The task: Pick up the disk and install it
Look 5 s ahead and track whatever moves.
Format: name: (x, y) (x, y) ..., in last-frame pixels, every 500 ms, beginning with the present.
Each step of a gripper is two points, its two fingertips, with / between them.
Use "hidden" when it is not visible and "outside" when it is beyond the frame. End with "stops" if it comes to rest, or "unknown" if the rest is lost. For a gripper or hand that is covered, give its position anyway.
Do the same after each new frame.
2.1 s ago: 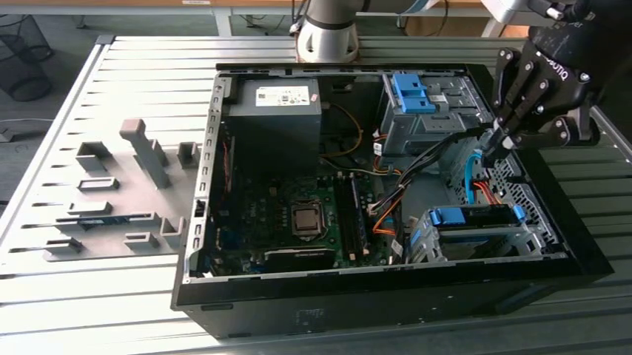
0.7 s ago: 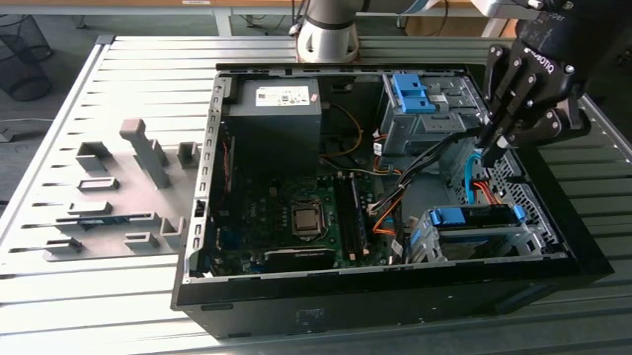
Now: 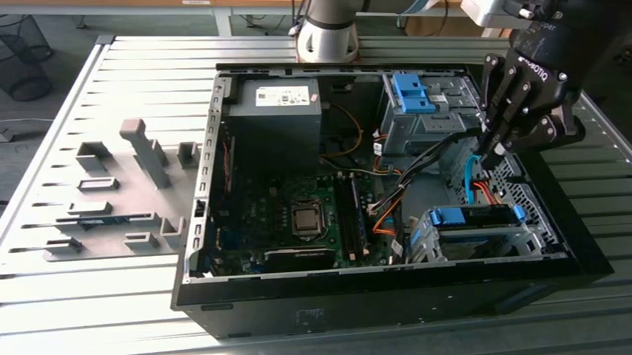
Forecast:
black robot gripper: (479, 161)/(487, 168) (481, 166)/(490, 173) (484, 170)/(492, 177) (485, 173)/(493, 180) (484, 175)/(492, 181) (482, 175)/(489, 181) (479, 177)/(486, 183) (475, 181)/(482, 187) (475, 185)/(482, 191) (475, 189)/(482, 195) (474, 192)/(481, 198)

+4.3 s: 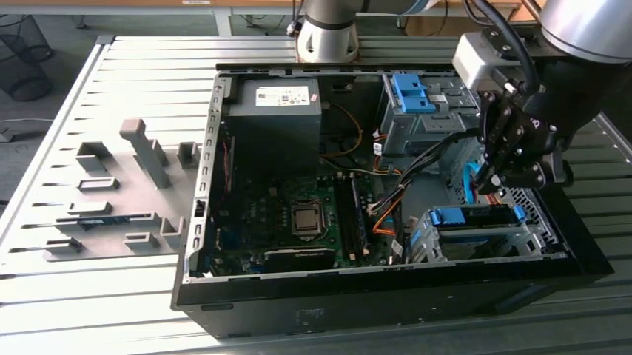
black robot gripper: (475, 187)/(482, 193) (474, 191)/(481, 197) (473, 194)/(480, 200) (473, 197)/(479, 203) (472, 199)/(478, 205) (471, 201)/(477, 207) (471, 203)/(477, 209) stops

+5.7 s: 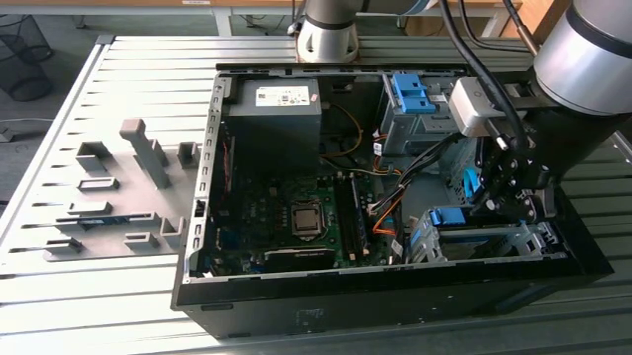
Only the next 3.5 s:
black robot gripper: (470, 208)/(476, 213) (470, 209)/(476, 214) (472, 205)/(479, 211) (478, 196)/(487, 205) (482, 189)/(491, 198) (488, 184)/(497, 192) (493, 180)/(501, 187) (497, 176)/(506, 182)

